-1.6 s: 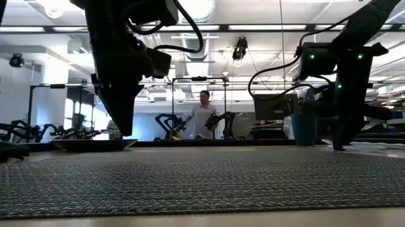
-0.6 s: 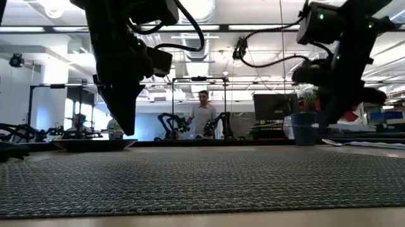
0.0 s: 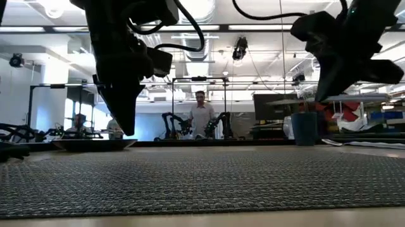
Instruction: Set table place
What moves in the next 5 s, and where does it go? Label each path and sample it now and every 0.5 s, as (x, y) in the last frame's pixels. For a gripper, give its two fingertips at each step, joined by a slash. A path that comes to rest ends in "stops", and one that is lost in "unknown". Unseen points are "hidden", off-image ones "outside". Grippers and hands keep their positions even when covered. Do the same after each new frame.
knife with light blue handle: (330, 99) (314, 137) (303, 159) (299, 159) stops
left gripper: (128, 134)/(132, 134) (126, 135)/(131, 134) (125, 136)/(130, 135) (125, 136)/(129, 134) (128, 112)/(132, 110) (135, 54)/(139, 50) (133, 45)/(137, 41) (126, 67)/(130, 64) (117, 88)/(122, 85) (127, 90)/(131, 87) (155, 70)/(160, 64)
right gripper: (316, 100)/(320, 101) (293, 137)/(297, 137) (276, 153)/(282, 153) (266, 139)/(277, 142) (260, 105)/(271, 109) (257, 41)/(264, 45) (268, 16)/(273, 19) (289, 21)/(293, 22) (310, 33)/(315, 33) (319, 38)/(323, 38) (316, 37)/(320, 38)

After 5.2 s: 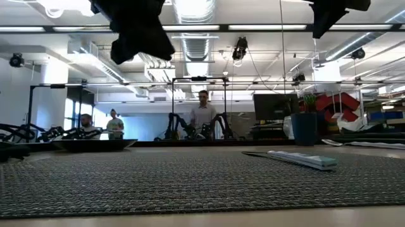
spoon with light blue handle: (366, 144) (366, 144) (366, 144) (366, 144) (366, 144) (366, 144) (366, 144) (364, 145) (361, 145) (358, 145) (364, 130)
left gripper: (168, 59)/(173, 52) (183, 43)/(187, 34) stops
right gripper: (314, 37)/(318, 38) (318, 60)/(322, 60) (325, 86)/(328, 86) (339, 113)/(344, 112) (341, 131)/(351, 129) (342, 139)/(359, 132) (348, 146)/(364, 141) (349, 147)/(364, 141) (350, 148)/(363, 142) (352, 148)/(356, 146) (353, 131)/(358, 130)

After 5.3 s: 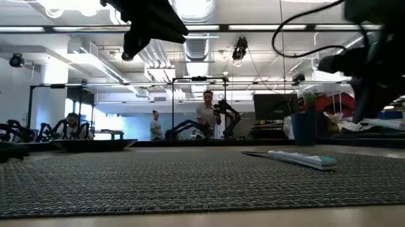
spoon with light blue handle: (367, 122) (360, 129) (352, 136) (352, 144) (349, 153) stops
left gripper: (184, 42)/(187, 33) (185, 41)/(189, 33) (186, 40)/(189, 32) (186, 40)/(189, 32) (186, 40)/(189, 32) (187, 39)/(190, 31) (156, 43)/(158, 34) (125, 46)/(128, 42) (117, 51)/(120, 48) (113, 55)/(117, 52) (111, 54)/(114, 52)
right gripper: (354, 122)/(358, 122) (348, 131)/(352, 131) (333, 138)/(337, 138) (333, 146)/(338, 146) (330, 140)/(343, 142) (294, 62)/(300, 64) outside (247, 48)/(252, 50) (261, 104)/(271, 104) (259, 133)/(280, 133) (266, 149)/(284, 149)

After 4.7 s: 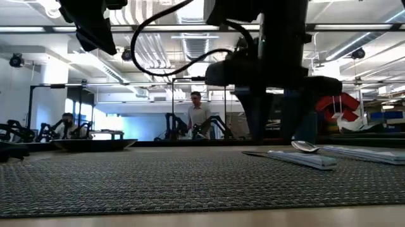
knife with light blue handle: (296, 159) (301, 158) (305, 137) (313, 141) (317, 158) stops
left gripper: (112, 55)/(115, 53) (109, 54)/(113, 51) (109, 54)/(113, 51) (109, 54)/(113, 51) (107, 52)/(111, 50) (106, 52)/(110, 50) (113, 47)/(116, 44) outside (145, 117)/(151, 114) (134, 128)/(138, 122) (123, 139)/(125, 130)
right gripper: (257, 140)/(286, 141) (274, 158)/(282, 156) (281, 136)/(288, 135) (290, 139)/(295, 138) (292, 156)/(302, 153) (285, 143)/(303, 145) (244, 47)/(260, 55) (247, 0)/(263, 5) (316, 16)/(320, 18) (317, 17)/(321, 19) (319, 18)/(323, 20)

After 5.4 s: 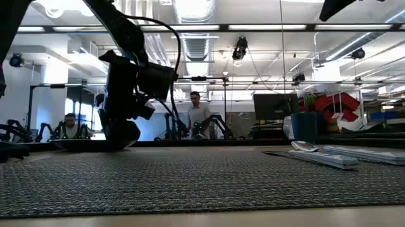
knife with light blue handle: (315, 158) (315, 158) (315, 158) (315, 158) (315, 158) (311, 158) (318, 159) (324, 159) stops
black plate: (94, 145) (91, 144) (95, 133) (134, 112) (142, 90) (148, 99) (142, 129) (140, 147) (147, 153) stops
left gripper: (114, 148)/(115, 136) (110, 144)/(111, 140) (113, 125)/(114, 120) (140, 84)/(142, 79) (147, 56)/(148, 50) (151, 66)/(153, 61) (158, 92)/(166, 83) outside outside outside outside
right gripper: (320, 20)/(324, 21) (321, 22)/(326, 23) (322, 25)/(327, 26) (321, 25)/(326, 26) (322, 26)/(326, 28) (322, 26)/(326, 28) (323, 27)/(327, 29) (320, 26)/(324, 27) (313, 23)/(317, 25) (307, 22)/(311, 24) (300, 25)/(304, 26)

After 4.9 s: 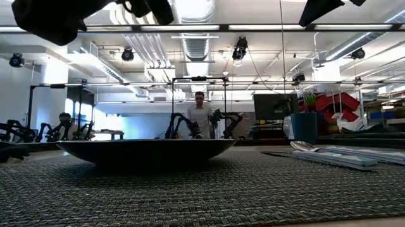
left gripper: outside outside outside outside (179, 31)/(184, 25) (189, 15)/(194, 4) outside outside outside outside outside
right gripper: (300, 25)/(304, 26) (300, 24)/(304, 26) (300, 24)/(304, 26) (302, 27)/(307, 29) (300, 28)/(304, 30) (288, 24)/(292, 26) (284, 24)/(288, 26) (282, 23)/(285, 24) stops

